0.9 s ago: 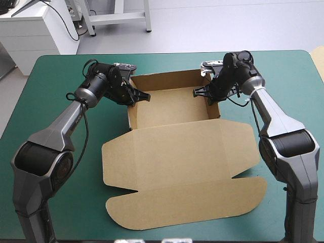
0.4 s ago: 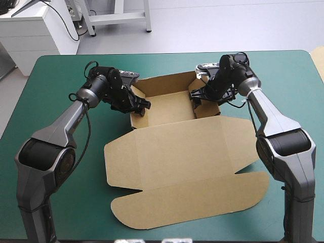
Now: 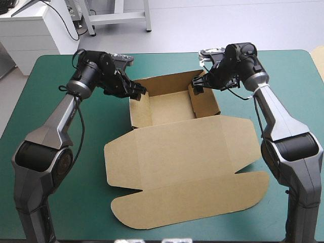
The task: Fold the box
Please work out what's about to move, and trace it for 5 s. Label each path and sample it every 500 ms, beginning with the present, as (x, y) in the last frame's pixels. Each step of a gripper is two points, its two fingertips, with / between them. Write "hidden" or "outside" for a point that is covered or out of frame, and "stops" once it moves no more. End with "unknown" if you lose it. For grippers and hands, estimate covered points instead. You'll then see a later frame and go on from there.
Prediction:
brown cardboard box: (184, 153) (184, 153) (184, 153) (184, 153) (184, 153) (186, 152) (206, 142) (250, 122) (279, 128) (281, 131) (281, 131)
left gripper: (138, 99)/(123, 97) (126, 76)/(113, 78) (99, 121)/(89, 106) (94, 175)/(83, 159) (92, 205)/(82, 189) (92, 205)/(82, 188) (93, 204)/(82, 188) (93, 204)/(83, 187) (93, 204)/(83, 187) stops
right gripper: (197, 94)/(217, 89) (204, 80)/(223, 76) (206, 80)/(224, 75) (202, 88)/(222, 83) (200, 98)/(216, 94) (206, 99)/(211, 98) (228, 88)/(232, 87) (285, 77)/(289, 76) (320, 85)/(323, 85) (313, 77)/(323, 79) (291, 58)/(305, 61)

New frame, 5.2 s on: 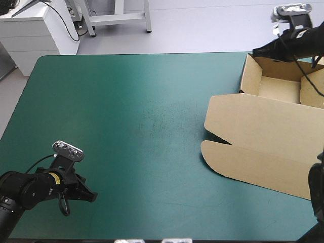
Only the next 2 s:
left gripper: (94, 199)/(84, 182) (96, 195)/(86, 175) (93, 208)/(85, 185) (89, 217)/(82, 190) (85, 227)/(79, 194)
right gripper: (258, 56)/(277, 60) (227, 122)/(242, 111) (238, 177)/(244, 158) (243, 200)/(249, 171) (249, 222)/(254, 185)

